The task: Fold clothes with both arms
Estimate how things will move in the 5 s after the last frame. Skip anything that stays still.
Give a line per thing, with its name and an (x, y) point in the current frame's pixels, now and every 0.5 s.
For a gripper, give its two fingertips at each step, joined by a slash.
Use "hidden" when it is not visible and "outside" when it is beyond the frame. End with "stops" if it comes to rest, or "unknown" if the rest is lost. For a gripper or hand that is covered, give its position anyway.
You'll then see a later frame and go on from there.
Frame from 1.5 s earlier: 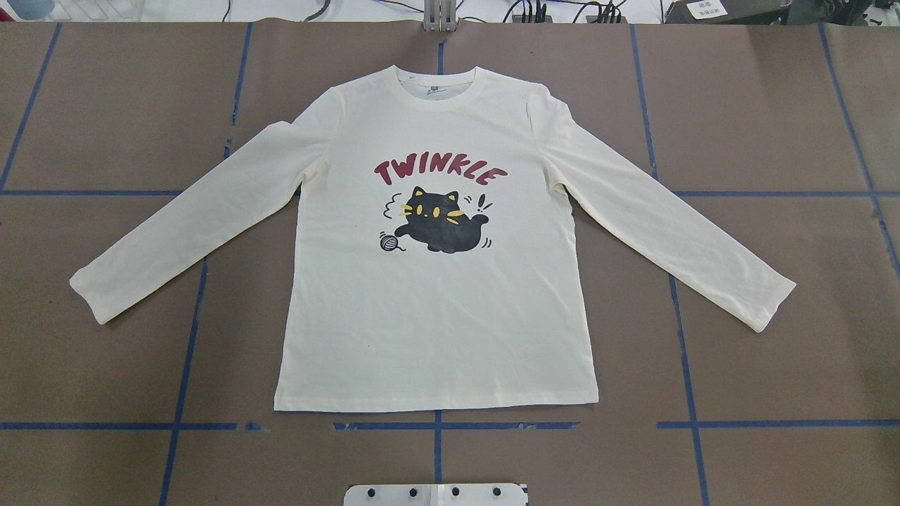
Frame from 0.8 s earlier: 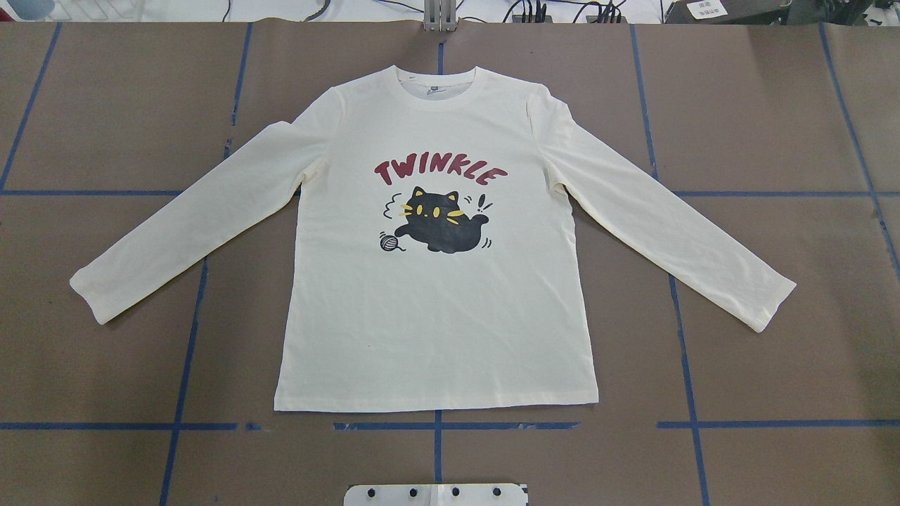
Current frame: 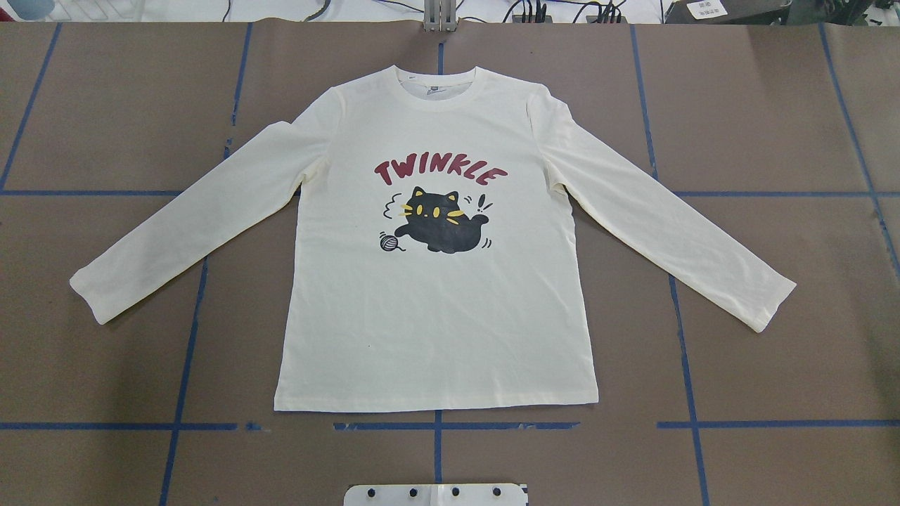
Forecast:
white long-sleeve cat shirt: (435, 242) (435, 242) (435, 242) (435, 242) (435, 242) (435, 242) (431, 241) (426, 240) (410, 241) (398, 243) (398, 245)
robot's right gripper: outside (883, 220)/outside (801, 257)/(832, 261) (775, 277)/(802, 279) (774, 286)/(799, 287) (777, 285)/(787, 286) (765, 273)/(765, 273) (682, 204)/(683, 204) (559, 79)/(559, 79) (423, 89)/(423, 89) (338, 123)/(340, 123)

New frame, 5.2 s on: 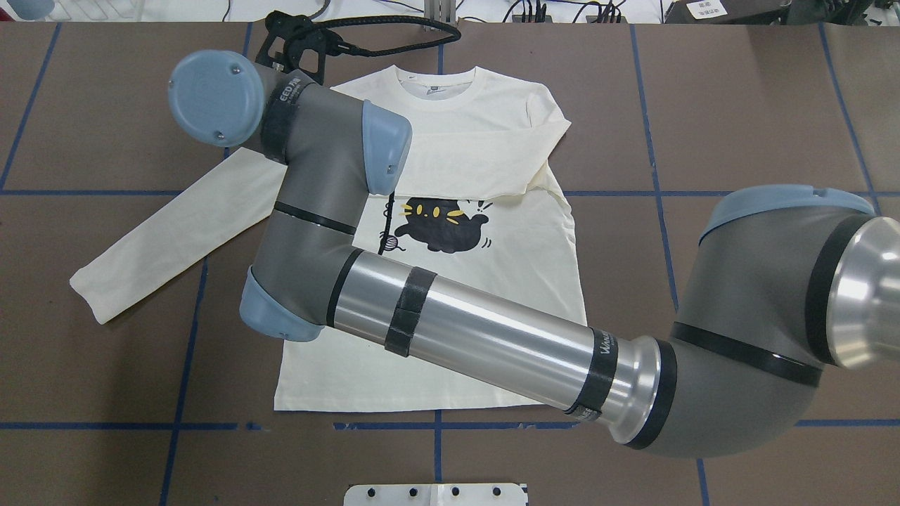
white long-sleeve cat shirt: (398, 245) (398, 245) (398, 245) (398, 245) (398, 245) (398, 245) (398, 244) (398, 244) (403, 243) (415, 242) (428, 243)
robot's left gripper: outside outside outside outside/(10, 240) (50, 264)/(86, 297) (76, 291)/(111, 322) (86, 304)/(110, 326) (94, 306)/(107, 318) (108, 276)/(109, 277) (175, 194)/(176, 195) (315, 105)/(316, 105)
robot's right gripper: (312, 112)/(338, 122) (302, 76)/(359, 98) (423, 71)/(484, 83) (642, 119)/(704, 111) (777, 170)/(828, 160) (808, 177)/(858, 169) stops

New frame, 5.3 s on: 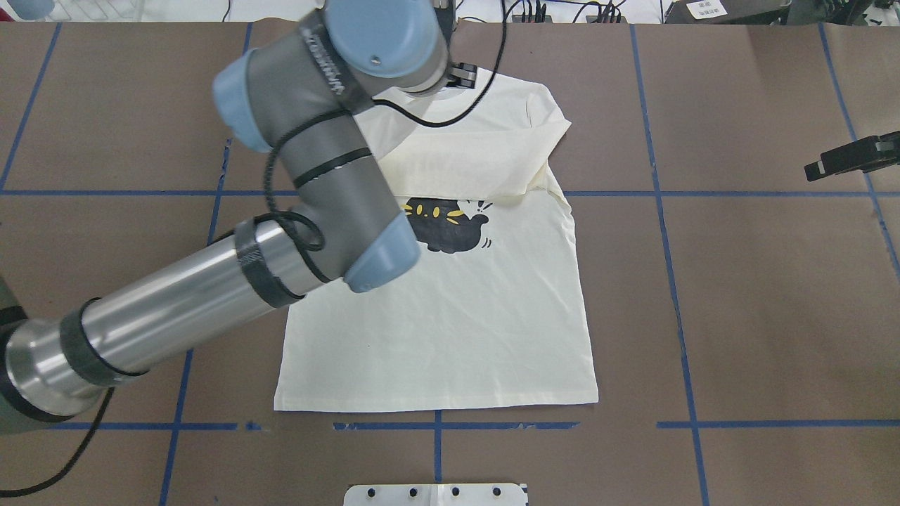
robot's left gripper: (437, 81)/(438, 81) (510, 132)/(511, 132) (510, 140)/(535, 143) (499, 135)/(556, 145) (409, 112)/(463, 133) (279, 85)/(329, 121) (255, 91)/(305, 123) (256, 108)/(306, 136) (254, 110)/(304, 138) (249, 113)/(299, 140) (246, 114)/(296, 142)
robot's right gripper: (809, 174)/(861, 166) (813, 172)/(865, 165) (813, 172)/(864, 164) (806, 166)/(858, 159) (734, 134)/(787, 131) (600, 139)/(661, 134) (534, 146)/(591, 139) (519, 151)/(570, 144) (517, 185)/(562, 176) (515, 203)/(559, 192) (514, 210)/(556, 198)

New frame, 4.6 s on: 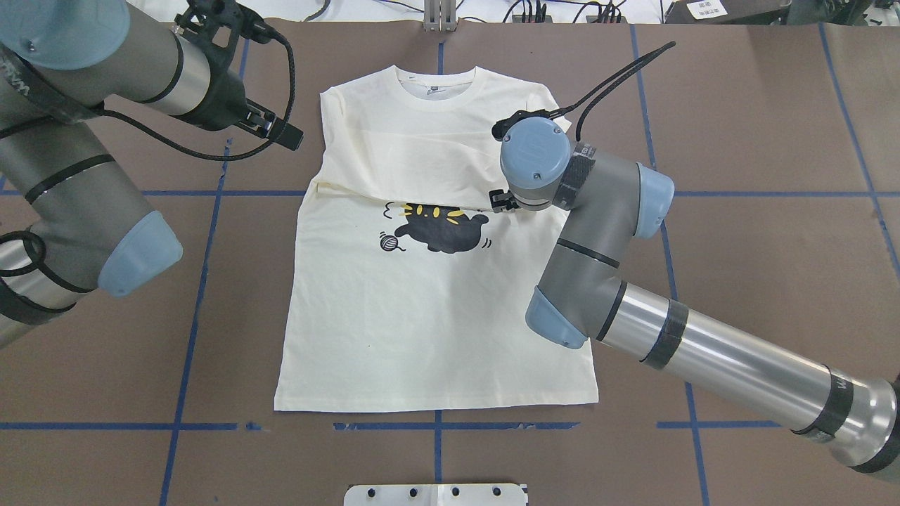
robot's left gripper: (248, 114)/(298, 141) (246, 114)/(296, 142) (246, 114)/(296, 142) (247, 115)/(297, 142) (246, 116)/(296, 144) (253, 126)/(303, 154) (254, 215)/(310, 226) (258, 335)/(308, 332) (258, 397)/(298, 390) (260, 400)/(298, 395) (268, 398)/(301, 394)
robot's right gripper: (514, 207)/(557, 196) (517, 207)/(560, 195) (538, 190)/(580, 176) (563, 182)/(607, 168) (562, 165)/(614, 157) (544, 196)/(598, 201) (552, 284)/(609, 301) (581, 342)/(631, 363) (596, 348)/(646, 370) stops

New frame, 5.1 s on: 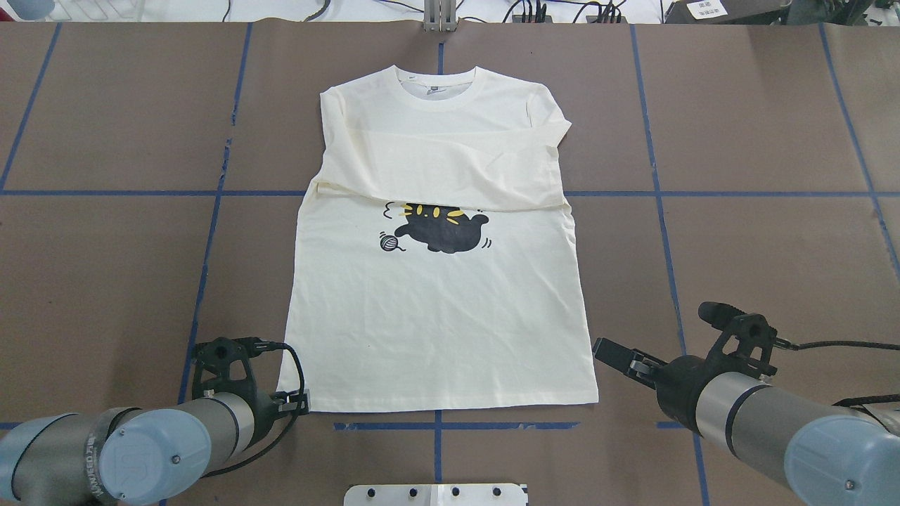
robot's left gripper: (268, 398)/(301, 394) (267, 399)/(299, 395) (287, 396)/(293, 395) (289, 392)/(291, 391) (294, 387)/(295, 387) (297, 383)/(299, 383) (298, 373)/(299, 373) stops
robot's right gripper: (598, 346)/(647, 368) (598, 345)/(648, 367) (598, 344)/(647, 367) (598, 345)/(648, 367) (605, 350)/(646, 369) (589, 354)/(622, 369) (585, 372)/(618, 386) (584, 389)/(613, 401) (585, 396)/(611, 407) (586, 404)/(590, 406) (593, 399)/(593, 399)

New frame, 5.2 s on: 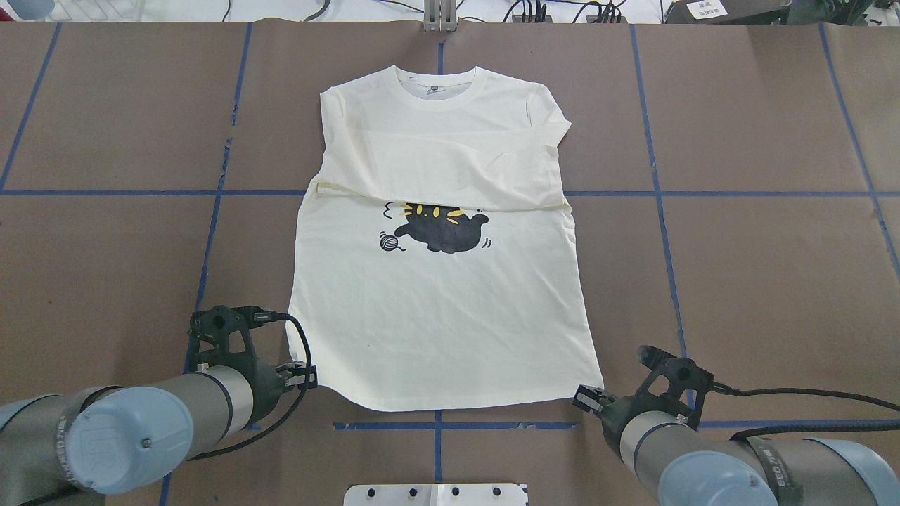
white long-sleeve cat shirt: (440, 246) (444, 301) (444, 300) (441, 247) (441, 236) stops
robot's left gripper: (299, 367)/(300, 367) (248, 394)/(249, 394) (256, 360)/(257, 361) (269, 214)/(270, 215) (298, 163)/(300, 163) (319, 158)/(320, 158) (312, 146)/(313, 147) (306, 147)/(307, 147) (295, 145)/(323, 152) (262, 187)/(312, 201) (270, 261)/(313, 266)
robot's right gripper: (598, 397)/(598, 397) (638, 428)/(638, 428) (635, 389)/(635, 389) (603, 272)/(603, 272) (584, 198)/(584, 198) (578, 171)/(578, 171) (589, 162)/(589, 162) (595, 167)/(595, 168) (578, 163)/(610, 171) (580, 156)/(635, 165) (594, 161)/(647, 171)

